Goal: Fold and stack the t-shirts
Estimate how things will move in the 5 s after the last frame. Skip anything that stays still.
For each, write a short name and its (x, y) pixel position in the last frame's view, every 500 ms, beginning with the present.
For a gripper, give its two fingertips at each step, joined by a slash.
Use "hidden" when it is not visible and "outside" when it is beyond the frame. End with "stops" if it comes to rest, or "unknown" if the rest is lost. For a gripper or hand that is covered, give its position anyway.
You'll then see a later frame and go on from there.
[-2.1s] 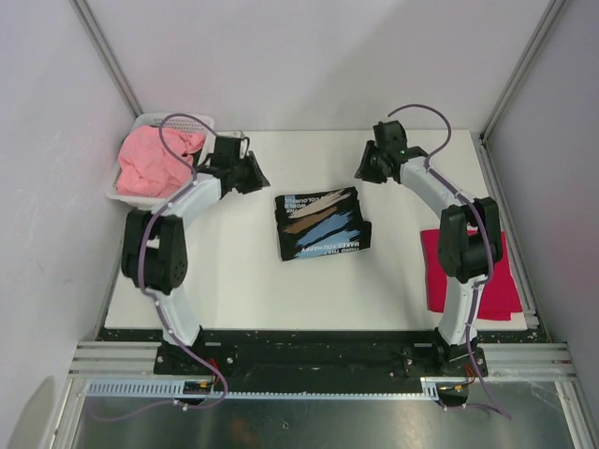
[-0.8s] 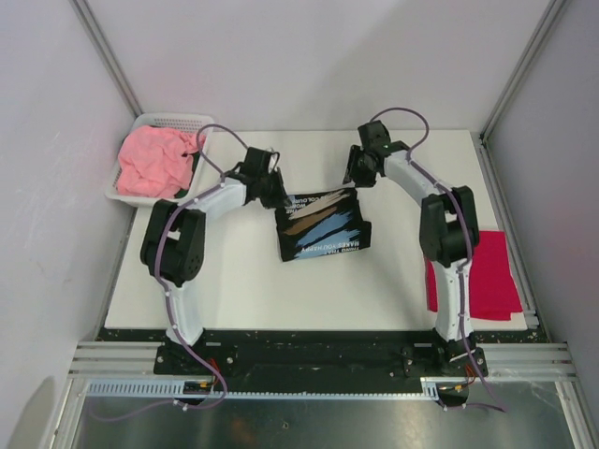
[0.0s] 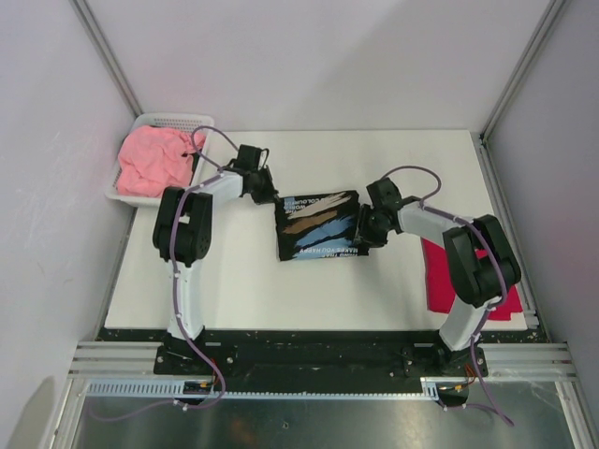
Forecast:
black printed t-shirt: (319, 225) (318, 225) (318, 225) (318, 225) (318, 225) (318, 225) (318, 226) (307, 230) (278, 239) (268, 242) (266, 243)
red folded t-shirt: (470, 274) (470, 274) (470, 274) (470, 274) (470, 274) (470, 274) (470, 274) (470, 274) (466, 271) (447, 261) (421, 250)
robot's left gripper: (279, 200)/(279, 200) (263, 213)/(275, 207) (270, 259)/(280, 254) (279, 264)/(283, 262) (273, 249)/(273, 249) (273, 252)/(279, 249) (282, 257)/(287, 254) (263, 247)/(263, 247) (230, 262)/(230, 262) (218, 261)/(218, 261) (215, 261)/(215, 261)
robot's right gripper: (354, 243)/(363, 246) (383, 227)/(394, 232) (409, 233)/(422, 239) (414, 235)/(427, 241) (418, 235)/(430, 241) (419, 236)/(431, 242) (418, 235)/(431, 241) (421, 237)/(434, 243) (429, 243)/(433, 245) (393, 233)/(393, 233) (341, 214)/(343, 215)

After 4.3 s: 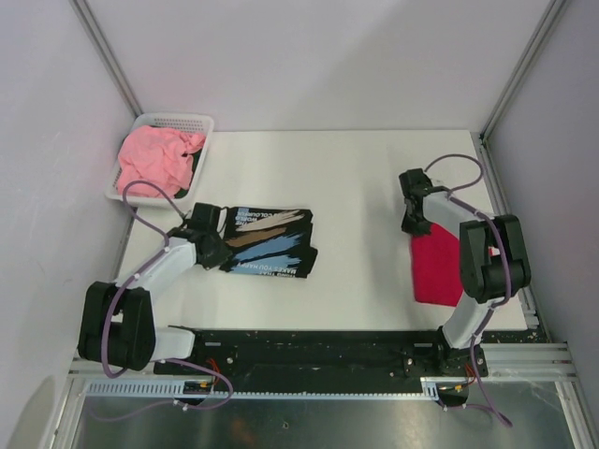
black printed t-shirt: (269, 242) (267, 243) (265, 244) (263, 244) (263, 244) (263, 243) (264, 239) (268, 231) (281, 221) (310, 204) (339, 193)
red folded t-shirt: (456, 265) (430, 253) (403, 242) (382, 233) stops
robot's left gripper: (222, 261)/(222, 261) (215, 261)/(215, 261) (215, 261)/(215, 261) (216, 261)/(216, 261) (217, 262)/(217, 262) (219, 261)/(219, 261) (228, 244)/(228, 244) (232, 240)/(232, 240) (239, 232)/(239, 232) (262, 213)/(262, 213) (312, 200)/(312, 200)
robot's right gripper: (415, 235)/(415, 235) (355, 221)/(355, 221) (323, 206)/(340, 212) (301, 216)/(319, 220) (288, 225)/(306, 228) (295, 229)/(295, 229) (292, 220)/(292, 220) (294, 211)/(294, 211) (301, 200)/(301, 200) (323, 179)/(323, 179) (378, 170)/(378, 170)

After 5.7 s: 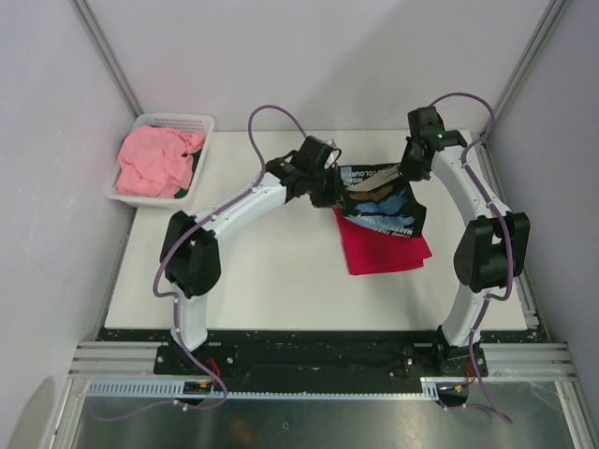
black printed t-shirt: (379, 199) (381, 206) (383, 213) (380, 223) stops
robot's left gripper: (345, 207)/(345, 207) (348, 237)/(348, 237) (347, 244)/(347, 244) (343, 260)/(343, 260) (329, 253)/(342, 253) (336, 208)/(344, 206) (335, 202)/(343, 201) (335, 204)/(341, 203) (331, 204)/(339, 202) stops
robot's right gripper: (407, 178)/(407, 178) (409, 185)/(409, 185) (411, 187)/(411, 187) (406, 186)/(420, 190) (404, 190)/(423, 195) (405, 234)/(423, 241) (406, 238)/(424, 246) (413, 244)/(429, 252) (416, 245)/(428, 252) (417, 248)/(424, 252) (423, 250)/(423, 250)

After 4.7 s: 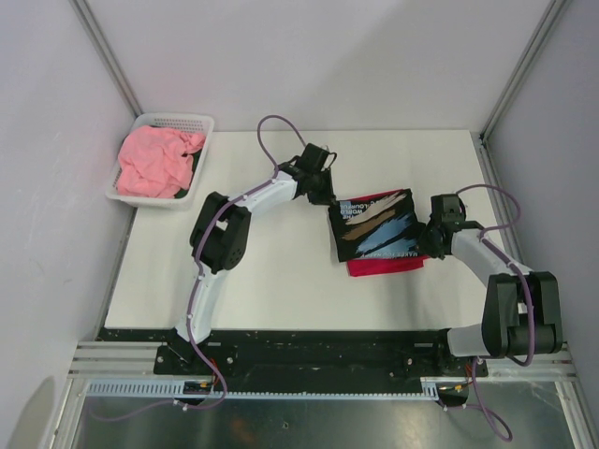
black printed t-shirt: (377, 226) (378, 226) (379, 227) (379, 227) (379, 227) (379, 227) (379, 227) (383, 229) (414, 246) (437, 261) (446, 266)
red folded t-shirt: (382, 233) (383, 234) (385, 235) (385, 235) (385, 235) (385, 235) (385, 235) (388, 236) (417, 254) (440, 267) (449, 272)
robot's left gripper: (334, 203)/(335, 203) (333, 200)/(333, 200) (333, 200)/(334, 200) (315, 202)/(326, 200) (287, 212)/(298, 209) (281, 210)/(292, 208) (268, 212)/(279, 209) (266, 215)/(277, 212) (265, 219)/(276, 216) (264, 224)/(275, 222) (248, 226)/(274, 221)
robot's right gripper: (421, 250)/(422, 250) (425, 251)/(425, 251) (427, 252)/(430, 254) (395, 223)/(404, 226) (364, 240)/(372, 243) (353, 228)/(366, 231) (319, 211)/(333, 210) (321, 215)/(334, 215) (353, 228)/(367, 230) (385, 247)/(399, 252) (352, 214)/(372, 219)

